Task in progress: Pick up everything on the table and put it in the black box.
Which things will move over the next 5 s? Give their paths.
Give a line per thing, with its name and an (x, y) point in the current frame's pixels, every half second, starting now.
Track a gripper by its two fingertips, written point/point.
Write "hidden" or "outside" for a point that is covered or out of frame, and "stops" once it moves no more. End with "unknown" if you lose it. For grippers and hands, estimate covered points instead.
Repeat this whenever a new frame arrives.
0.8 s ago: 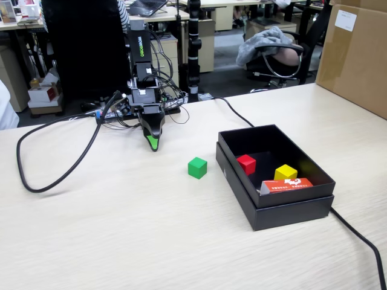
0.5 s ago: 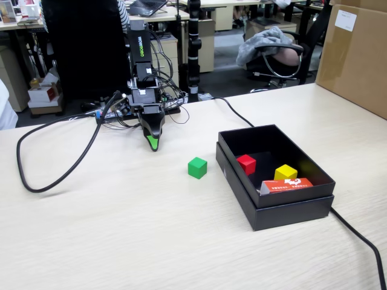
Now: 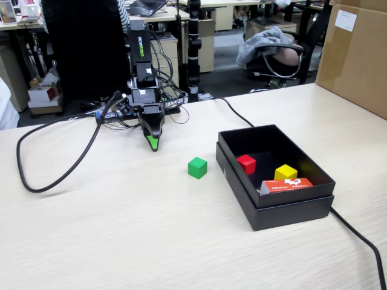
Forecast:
green cube: (197, 168) (197, 168) (197, 168) (197, 168) (197, 168) (196, 167) (216, 116) (233, 132) (250, 148) (263, 161) (263, 162)
red cube: (246, 165) (246, 165) (246, 165) (246, 165) (246, 165) (246, 165) (246, 165) (242, 164) (239, 163) stops
black robot gripper: (155, 150)/(156, 138) (155, 150)/(156, 138) (166, 146)/(173, 144) (177, 146)/(191, 155) (190, 164)/(207, 177) (191, 167)/(198, 176) (208, 123)/(221, 124) (227, 137)/(238, 139) (246, 152)/(256, 154) (258, 160)/(270, 162) (227, 139)/(248, 135)

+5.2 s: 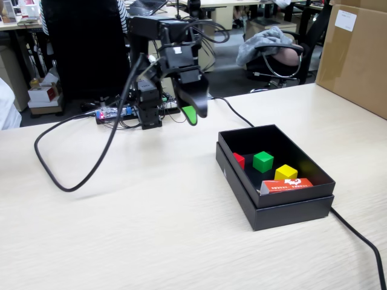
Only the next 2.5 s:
black robot gripper: (193, 125)/(203, 117) (164, 137)/(164, 133) (160, 148)/(160, 140) (160, 151)/(159, 135) stops

